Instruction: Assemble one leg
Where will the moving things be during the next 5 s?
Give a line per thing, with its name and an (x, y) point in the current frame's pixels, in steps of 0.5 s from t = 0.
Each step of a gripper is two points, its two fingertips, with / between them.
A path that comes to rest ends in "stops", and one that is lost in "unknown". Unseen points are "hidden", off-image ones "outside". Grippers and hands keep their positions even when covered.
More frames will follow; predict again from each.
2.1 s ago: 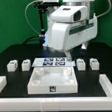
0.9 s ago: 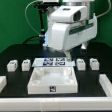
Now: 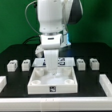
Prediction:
white square tabletop: (53, 80) (53, 80) (52, 81) (62, 84) (73, 87) (81, 88) stops
gripper: (54, 73)/(54, 65) (53, 74)/(54, 68) (53, 71)/(53, 71) (54, 71)/(54, 71) (72, 77)/(72, 76) (77, 78)/(77, 77) (78, 81)/(77, 75) (78, 82)/(76, 73) (77, 70)/(78, 63) (90, 56)/(100, 51) (92, 57)/(108, 55)

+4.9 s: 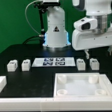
white table leg with tags: (95, 64) (95, 64) (95, 64) (95, 64) (95, 64) (95, 60) (95, 57) (94, 50) (91, 48) (92, 52) (99, 56)
gripper: (91, 57)/(106, 54) (91, 57)/(108, 55) (91, 57)/(106, 56) (90, 60)/(105, 59) (90, 61)/(104, 60) (94, 61)/(100, 60) (92, 55)/(98, 54) (89, 48)/(96, 47) (85, 47)/(93, 45) (85, 50)/(93, 49) (93, 56)/(103, 54)

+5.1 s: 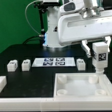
white table leg with tags: (100, 57) (102, 65) (103, 74) (102, 78) (101, 80) (98, 80) (98, 80) (98, 80) (99, 80) (101, 80) (101, 81)
gripper: (93, 56)/(103, 54) (95, 64)/(105, 63) (96, 73)/(106, 71) (95, 76)/(104, 74) (95, 78)/(104, 76) (89, 79)/(109, 75) (88, 79)/(109, 75) (82, 72)/(104, 68) (88, 78)/(110, 72) (94, 78)/(107, 75) (96, 77)/(106, 77)

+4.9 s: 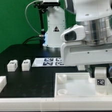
white table leg with tags: (101, 81) (101, 81) (102, 81) (104, 81) (104, 81) (102, 81) (100, 81) (103, 81) (104, 81) (104, 81) (101, 81)
gripper: (96, 77)/(106, 77) (97, 76)/(105, 78) (103, 75)/(108, 79) (95, 74)/outside (92, 77)/outside (96, 77)/(111, 76) (98, 76)/(106, 79) (105, 76)/(109, 80) (97, 75)/outside (91, 79)/outside (97, 78)/(107, 79)

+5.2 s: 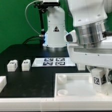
white table leg with tags: (100, 81) (101, 81) (102, 82) (103, 82) (101, 82) (102, 82) (102, 82) (102, 82) (102, 82) (101, 82) (101, 82)
gripper: (98, 78)/(106, 80) (103, 78)/(108, 82) (91, 76)/outside (90, 79)/outside (96, 78)/(107, 78) (98, 77)/(104, 80) (101, 76)/(106, 81) (93, 77)/outside (90, 79)/(111, 77) (95, 78)/(106, 78) (96, 77)/(106, 78)

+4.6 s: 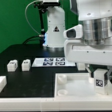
gripper: (96, 78)/(106, 78) (96, 77)/(106, 78) (92, 77)/(109, 79) (98, 78)/outside (88, 83)/(107, 77) (88, 83)/(100, 78) (95, 80)/(97, 79) (97, 79)/(97, 79) (96, 75)/(101, 74) (91, 74)/outside (90, 78)/outside

